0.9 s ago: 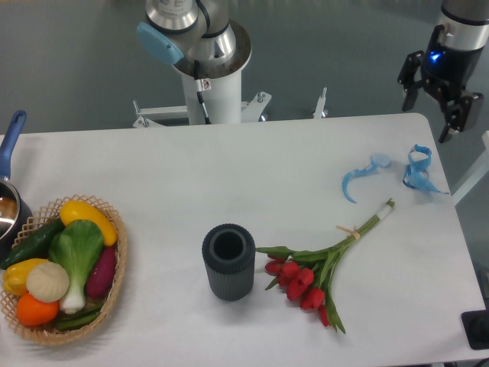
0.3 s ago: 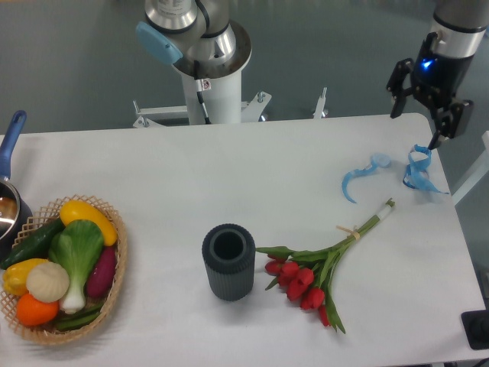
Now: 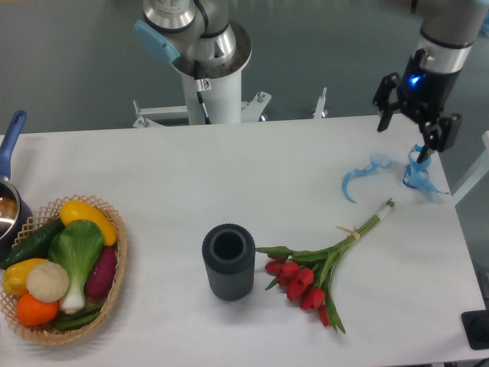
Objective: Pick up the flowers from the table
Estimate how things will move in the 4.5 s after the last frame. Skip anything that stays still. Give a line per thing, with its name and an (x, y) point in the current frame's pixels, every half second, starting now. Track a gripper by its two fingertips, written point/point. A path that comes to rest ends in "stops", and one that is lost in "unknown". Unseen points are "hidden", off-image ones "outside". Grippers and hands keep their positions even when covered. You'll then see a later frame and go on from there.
red tulip bouquet: (319, 268) (319, 268) (319, 268) (319, 268) (319, 268) (319, 268) (319, 267) (344, 272) (345, 268) (321, 236)
gripper: (423, 155)/(385, 127) (378, 210)/(343, 180) (361, 253)/(326, 225) (352, 264)/(320, 236) (346, 259)/(316, 231) (346, 267)/(317, 240) (336, 261)/(325, 251) (363, 265)/(354, 258) (372, 265)/(359, 259) (324, 241)/(309, 234)

